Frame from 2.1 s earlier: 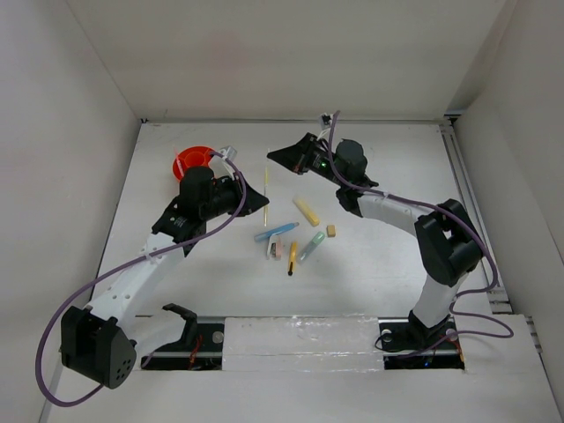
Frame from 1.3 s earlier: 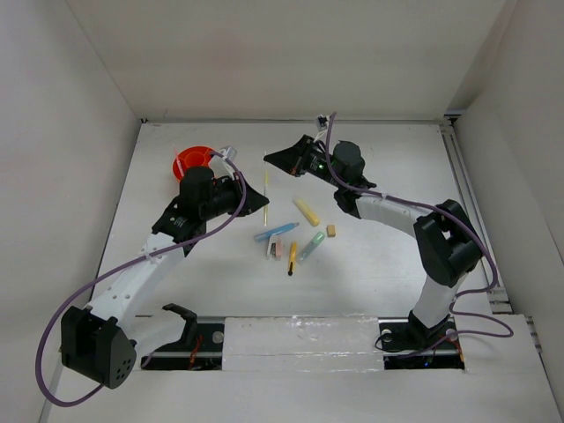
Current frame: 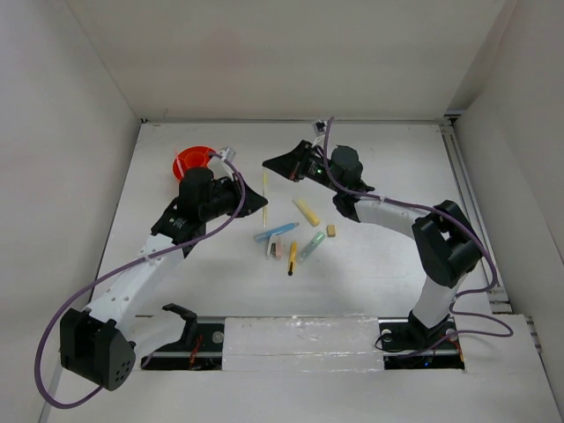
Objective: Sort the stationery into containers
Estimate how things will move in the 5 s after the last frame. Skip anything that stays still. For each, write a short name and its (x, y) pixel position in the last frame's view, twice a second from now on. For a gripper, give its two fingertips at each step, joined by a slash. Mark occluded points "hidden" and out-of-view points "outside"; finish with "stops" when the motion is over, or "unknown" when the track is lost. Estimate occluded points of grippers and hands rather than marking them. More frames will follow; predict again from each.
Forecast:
thin yellow pen: (264, 197) (261, 195) (262, 192) (264, 191) (264, 190) (264, 189) (261, 186) (254, 172) (206, 161) hidden hidden
robot's left gripper: (264, 200)/(266, 199) (261, 198)/(262, 197) (259, 193)/(260, 193) (263, 191)/(264, 191) (260, 190)/(262, 189) (261, 190)/(263, 190) (262, 190)/(263, 190) (255, 176)/(256, 176) (216, 166)/(217, 165) (184, 136)/(186, 135) (179, 157)/(181, 156)
robot's right gripper: (264, 163)/(264, 163) (261, 165)/(261, 165) (261, 163)/(261, 163) (261, 163)/(261, 163) (263, 163)/(263, 163) (264, 165)/(264, 165) (263, 165)/(263, 165) (249, 172)/(252, 171) (287, 154)/(294, 151) (289, 175)/(295, 167) (289, 179)/(294, 169)

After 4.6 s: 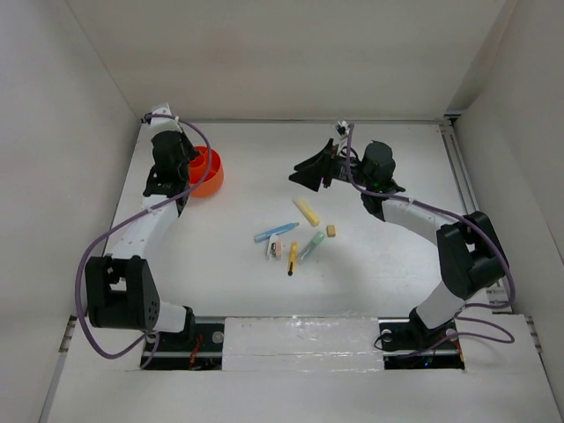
robot's left gripper: (183, 138)/(185, 138) (177, 156)/(179, 156) (173, 154)/(175, 153) (174, 160)/(176, 160) (175, 159)/(176, 159) (164, 161)/(183, 155) (142, 129)/(177, 114) (230, 133)/(268, 132) (235, 148)/(269, 139) (227, 158)/(261, 145) (226, 159)/(259, 144)
robot's right gripper: (289, 176)/(294, 168) (288, 180)/(293, 170) (286, 183)/(290, 172) (281, 188)/(285, 177) (279, 191)/(283, 180) (279, 191)/(283, 179) (278, 185)/(290, 167) (313, 176)/(338, 165) (320, 195)/(346, 184) (305, 212)/(326, 201) (307, 218)/(313, 215)

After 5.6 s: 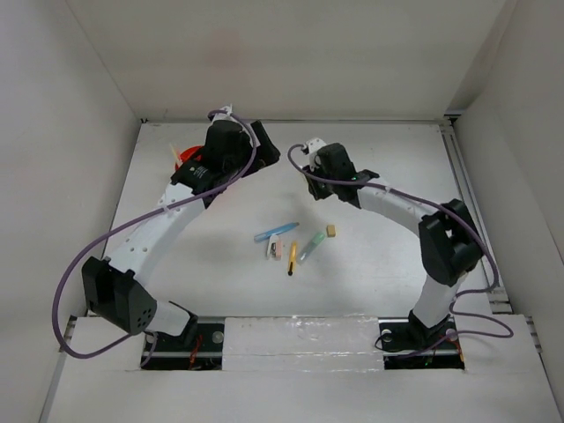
yellow highlighter: (311, 183) (297, 175) (285, 165) (269, 140) (187, 122) (191, 133) (195, 138) hidden hidden hidden (187, 152)
robot's left gripper: (249, 165)/(278, 152) (267, 165)/(291, 154) (273, 154)/(281, 150) (260, 121)/(263, 119) (171, 107)/(174, 105) (177, 118)/(180, 116) (179, 124)/(182, 123) (181, 131)/(184, 129) (186, 137)/(189, 135) (182, 138)/(195, 131) (164, 105)/(194, 85)
robot's right gripper: (311, 190)/(316, 187) (289, 174)/(294, 171) (281, 173)/(285, 169) (287, 174)/(306, 161) (296, 184)/(316, 172) (293, 187)/(312, 175) (290, 191)/(308, 178) (289, 193)/(307, 180) (288, 194)/(306, 180) (288, 193)/(307, 180) (298, 190)/(326, 183)

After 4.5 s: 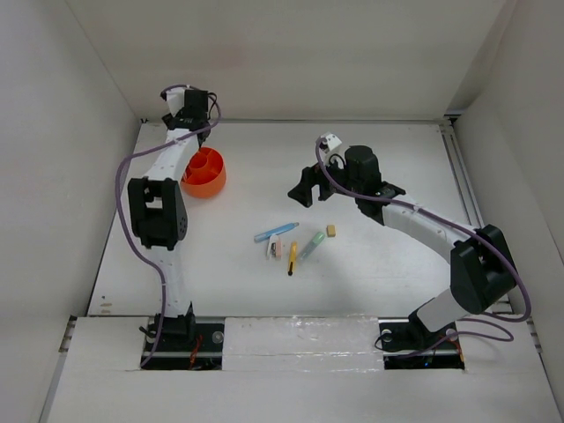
green highlighter: (310, 248) (310, 248) (310, 248) (311, 248) (314, 248) (316, 243) (313, 227) (304, 208) (297, 194) (288, 193) (282, 190)
robot's left gripper: (182, 138)/(195, 131) (165, 105)/(194, 85) (200, 127)/(234, 110) (194, 174)/(228, 162) (200, 179)/(234, 169) (200, 178)/(234, 168) (225, 175)/(256, 172) (241, 168)/(268, 165) (251, 177)/(276, 173) (259, 169)/(280, 167) (265, 173)/(278, 172)
robot's right gripper: (288, 193)/(307, 180) (298, 190)/(326, 183) (309, 213)/(335, 214) (308, 232)/(332, 237) (319, 240)/(328, 242) (320, 239)/(327, 241) (314, 210)/(322, 211) (298, 195)/(305, 193) (292, 181)/(298, 177) (280, 185)/(286, 179) (271, 184)/(276, 178)

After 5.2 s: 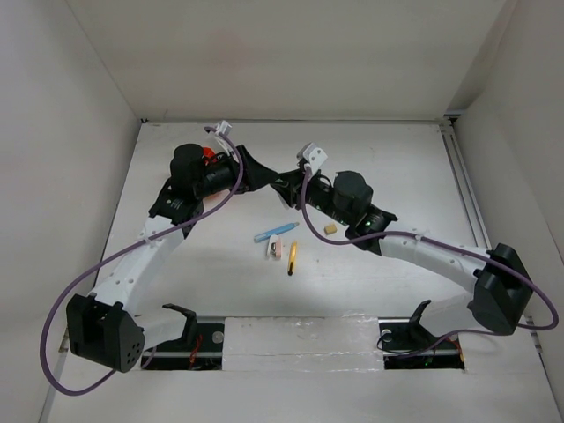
green highlighter: (280, 188) (280, 189) (277, 188) (255, 171) (203, 125) (197, 129) (191, 134) (191, 133) (194, 137) (198, 143) (195, 146)
robot's left gripper: (266, 175)/(277, 174) (273, 175)/(275, 175) (271, 175)/(273, 174) (252, 165)/(255, 164) (191, 109)/(195, 107) (182, 128)/(185, 126) (181, 122)/(185, 120) (177, 109)/(181, 107) (185, 126)/(188, 123) (186, 133)/(189, 130) (180, 145)/(198, 132)
robot's right gripper: (271, 181)/(276, 175) (269, 183)/(274, 177) (267, 185)/(274, 177) (263, 188)/(276, 172) (275, 188)/(289, 171) (280, 194)/(294, 176) (281, 196)/(294, 178) stops

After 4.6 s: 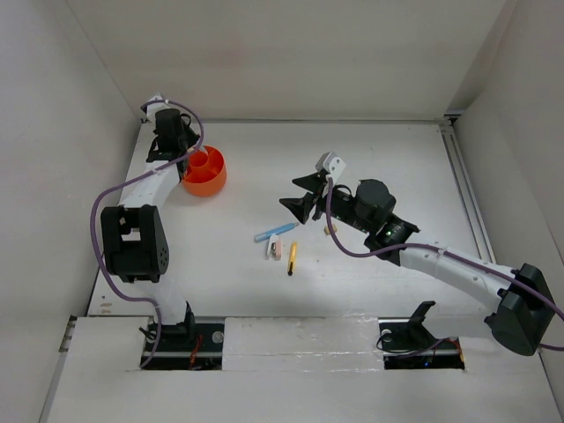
green highlighter: (198, 145) (194, 147) (190, 149) (187, 150) (186, 150) (186, 150) (186, 150) (186, 150) (186, 150) (186, 150) hidden
robot's left gripper: (186, 133)/(189, 131) (178, 147)/(201, 132) (159, 108)/(188, 87) (174, 158)/(202, 139) (166, 199)/(195, 180) (165, 198)/(195, 179) (173, 197)/(202, 180) (177, 194)/(206, 178) (177, 194)/(206, 178) (200, 191)/(226, 179) (232, 196)/(249, 187)
robot's right gripper: (279, 199)/(291, 181) (279, 199)/(291, 181) (276, 190)/(298, 175) (289, 209)/(314, 200) (274, 244)/(298, 235) (272, 246)/(295, 240) (312, 227)/(335, 220) (321, 231)/(341, 222) (324, 231)/(335, 227) (312, 228)/(319, 224) (263, 206)/(266, 198)

